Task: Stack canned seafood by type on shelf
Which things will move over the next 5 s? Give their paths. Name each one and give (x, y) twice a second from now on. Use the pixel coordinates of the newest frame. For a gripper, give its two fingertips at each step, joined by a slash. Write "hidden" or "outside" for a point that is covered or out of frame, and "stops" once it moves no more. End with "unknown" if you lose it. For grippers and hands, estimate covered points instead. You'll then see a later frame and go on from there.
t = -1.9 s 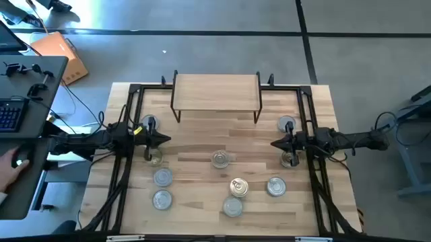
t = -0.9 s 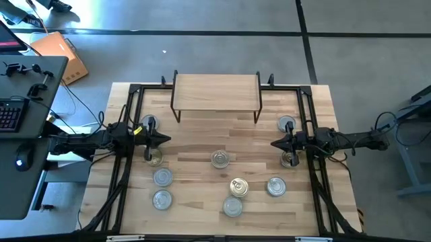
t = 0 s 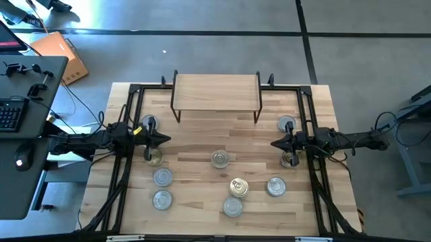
robot's left gripper: (171, 138)/(171, 138) (168, 135)/(168, 135) (192, 143)/(192, 143) (208, 153)/(208, 153) (212, 157)/(212, 157) (202, 164)/(202, 164) (199, 163)/(199, 163) stops
robot's right gripper: (271, 144)/(271, 144) (271, 144)/(271, 144) (271, 144)/(271, 144) (271, 144)/(271, 144) (271, 144)/(271, 144) (269, 149)/(269, 149) (243, 154)/(243, 154) (231, 156)/(232, 151) (221, 156)/(223, 148) (221, 151)/(223, 148) (223, 151)/(224, 150)

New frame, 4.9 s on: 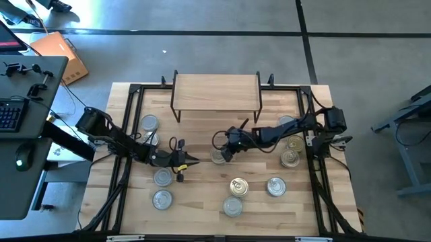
purple-labelled can: (219, 155) (218, 158) (219, 158) (223, 141) (224, 140) (223, 139) (222, 138) (221, 141) (219, 146) (209, 154) (200, 162)
robot's left gripper: (200, 161)/(200, 163) (200, 166)/(200, 168) (203, 166)/(203, 169) (207, 158)/(206, 165) (212, 141)/(213, 149) (213, 133)/(215, 144) (214, 131)/(217, 142) (220, 136)/(221, 144) (214, 146)/(213, 153) (195, 165)/(191, 171) (197, 161)/(193, 165)
robot's right gripper: (223, 150)/(224, 148) (226, 153)/(226, 152) (226, 152)/(226, 152) (229, 148)/(230, 148) (230, 150)/(230, 150) (237, 149)/(237, 149) (234, 150)/(238, 146) (233, 153)/(237, 147) (233, 162)/(235, 154) (221, 170)/(219, 162) (216, 169)/(208, 165)

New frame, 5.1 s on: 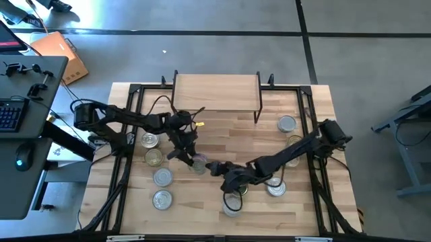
purple-labelled can: (198, 164) (198, 164) (200, 164) (203, 158) (204, 143) (204, 139) (202, 143) (201, 147) (203, 156) (204, 156) (204, 150)
robot's left gripper: (197, 161)/(193, 165) (197, 162)/(193, 165) (198, 159)/(191, 165) (199, 140)/(195, 154) (197, 136)/(198, 149) (203, 133)/(204, 144) (204, 139)/(204, 146) (200, 145)/(200, 152) (202, 154)/(201, 162) (202, 155)/(202, 163) (202, 146)/(201, 158)
robot's right gripper: (215, 166)/(206, 164) (205, 162)/(197, 164) (203, 163)/(199, 163) (209, 158)/(207, 155) (207, 142)/(208, 134) (206, 143)/(207, 136) (206, 147)/(206, 139) (217, 151)/(217, 138) (210, 162)/(212, 148) (207, 165)/(208, 155) (208, 158)/(209, 150)

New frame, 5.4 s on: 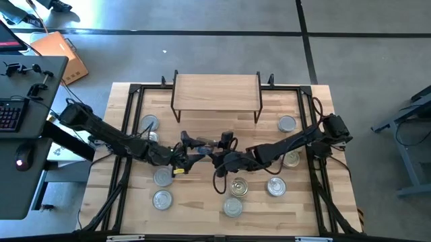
purple-labelled can: (205, 146) (205, 146) (206, 145) (200, 126) (195, 108) (191, 97) (191, 97) (190, 94) (189, 92) (188, 88) (188, 86)
robot's left gripper: (207, 143)/(206, 154) (211, 141)/(211, 148) (208, 139)/(208, 145) (197, 112)/(198, 118) (196, 95)/(196, 101) (196, 94)/(195, 103) (196, 93)/(195, 103) (194, 91)/(194, 104) (191, 90)/(192, 103) (187, 88)/(188, 95) (185, 87)/(186, 94)
robot's right gripper: (208, 152)/(209, 144) (210, 151)/(211, 143) (210, 152)/(211, 141) (217, 154)/(222, 141) stops

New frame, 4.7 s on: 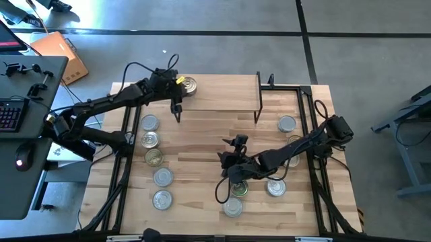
silver-grey can: (232, 206) (232, 206) (232, 206) (232, 206) (230, 204) (229, 204) (227, 202) (217, 185) (210, 171) stops
robot's left gripper: (186, 87)/(187, 93) (184, 87)/(185, 93) (188, 100)/(189, 107) (192, 136)/(192, 143) (181, 148)/(181, 155) (179, 151)/(180, 158) (184, 154)/(185, 161) (191, 161)/(191, 168) (196, 165)/(195, 172) (202, 158)/(202, 164) (203, 160)/(202, 167)
robot's right gripper: (218, 152)/(223, 140) (218, 152)/(223, 140) (219, 165)/(222, 152) (233, 210)/(230, 197) (230, 202)/(229, 199) (219, 184)/(219, 184) (228, 196)/(228, 196) (214, 179)/(214, 179) (209, 159)/(209, 159) (217, 164)/(217, 164) (216, 164)/(216, 164)

